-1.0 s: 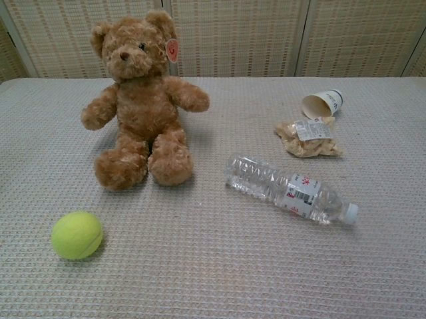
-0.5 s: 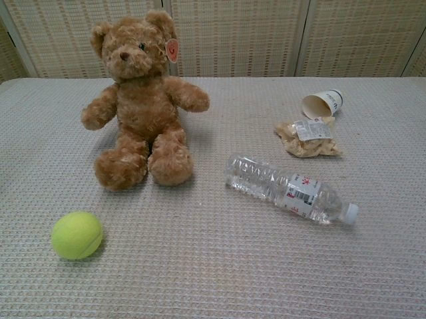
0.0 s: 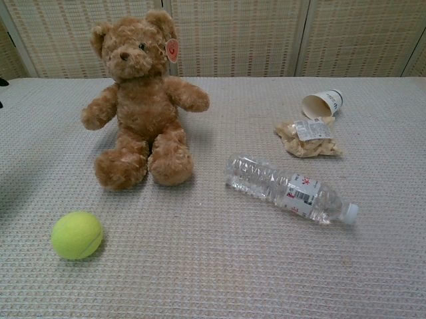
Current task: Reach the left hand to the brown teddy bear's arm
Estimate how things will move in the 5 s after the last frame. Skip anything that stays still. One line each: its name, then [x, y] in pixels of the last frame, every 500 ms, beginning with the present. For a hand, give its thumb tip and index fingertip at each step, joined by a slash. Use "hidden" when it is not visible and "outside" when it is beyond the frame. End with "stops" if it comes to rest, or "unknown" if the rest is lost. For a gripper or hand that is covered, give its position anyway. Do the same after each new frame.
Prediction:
brown teddy bear: [142, 102] [142, 102] [142, 102] [142, 102] [145, 102] [148, 102] [145, 102] [150, 103] [153, 101] [151, 101] [150, 102]
black five-fingered robot hand: [0, 135]/[9, 84] [54, 136]/[60, 91] [77, 135]/[78, 100] [90, 129]/[87, 104] [102, 132]/[96, 105] [106, 128]/[98, 104] [102, 123]/[92, 105] [105, 119]/[95, 102] [105, 115]/[95, 96] [105, 121]/[96, 104] [106, 125]/[96, 107]

